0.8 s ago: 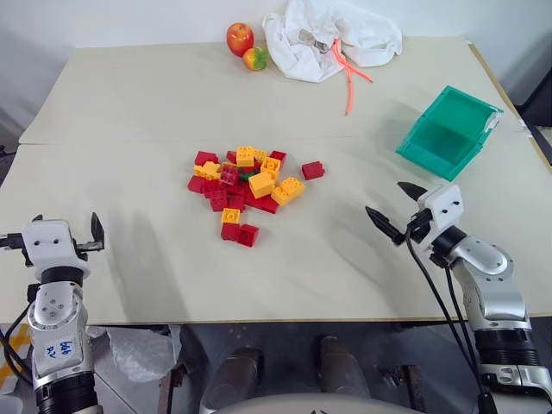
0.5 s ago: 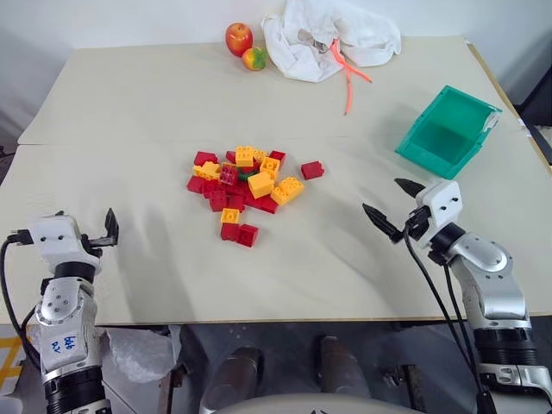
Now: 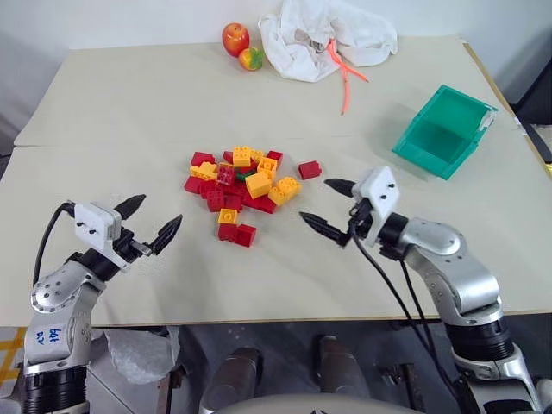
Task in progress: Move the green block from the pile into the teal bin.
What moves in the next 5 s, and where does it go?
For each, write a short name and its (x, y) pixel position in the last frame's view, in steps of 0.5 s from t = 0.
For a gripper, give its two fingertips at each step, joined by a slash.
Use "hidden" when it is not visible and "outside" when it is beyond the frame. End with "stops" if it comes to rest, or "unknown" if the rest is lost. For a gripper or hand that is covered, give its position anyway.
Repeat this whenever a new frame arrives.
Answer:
green block: (244, 175) (231, 177) hidden (203, 179) (206, 178) (210, 177) (218, 176) (224, 175) (237, 173) (233, 172) (236, 168)
small yellow block: (241, 156) (228, 157) hidden (215, 128) (217, 127) (222, 126) (228, 125) (235, 125) (251, 123) (244, 122) (243, 122)
yellow cube block: (258, 185) (246, 184) hidden (219, 187) (222, 199) (227, 218) (232, 221) (238, 219) (248, 216) (244, 217) (243, 217)
left gripper: (146, 195)/(182, 215) (146, 206)/(175, 235) (125, 200)/(157, 227) (115, 190)/(152, 213) (121, 188)/(157, 210) (126, 187)/(161, 208) (137, 187)/(170, 208) (153, 180)/(184, 202) (191, 162)/(217, 184) (219, 162)/(234, 177) (224, 162)/(236, 176)
right gripper: (323, 181)/(299, 212) (254, 185)/(242, 198) (215, 172)/(209, 180) (213, 143)/(206, 152) (220, 150)/(214, 158) (225, 180)/(220, 191) (263, 174)/(258, 186) (302, 172)/(294, 199) (329, 166)/(315, 204) (333, 169)/(315, 204) (337, 171)/(317, 206)

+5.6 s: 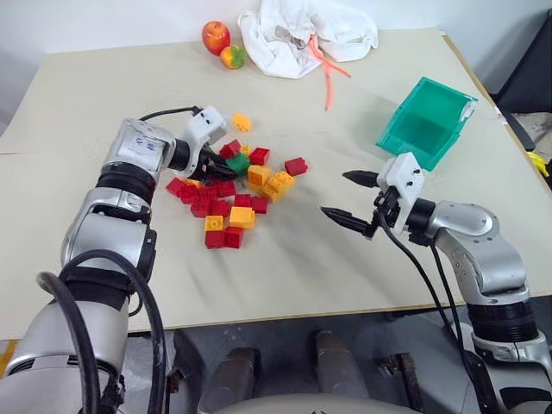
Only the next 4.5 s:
green block: (239, 163) (309, 175) (339, 217) (356, 261) (359, 256) (362, 249) hidden hidden hidden hidden
small yellow block: (241, 122) (251, 120) (253, 120) (254, 121) (256, 121) (259, 121) (249, 121) (240, 121) (237, 121) (235, 122)
yellow cube block: (242, 217) (250, 215) (252, 215) (254, 216) (255, 215) (256, 215) (249, 216) (242, 216) stops
left gripper: (230, 162)/(239, 175) (300, 173)/(304, 186) (292, 178)/(299, 200) (261, 179)/(273, 211) (241, 182)/(254, 219) (224, 187)/(239, 229) (235, 165)/(254, 203) (243, 144)/(267, 179) (201, 171)/(226, 202) (160, 195)/(189, 222)
right gripper: (342, 174)/(320, 208) (375, 174)/(351, 207) (389, 189)/(367, 223) (398, 210)/(379, 244) (371, 227)/(360, 256) (351, 237)/(348, 260) (376, 176)/(373, 195) (404, 108)/(401, 120) (385, 129)/(377, 154) (359, 154)/(347, 189)

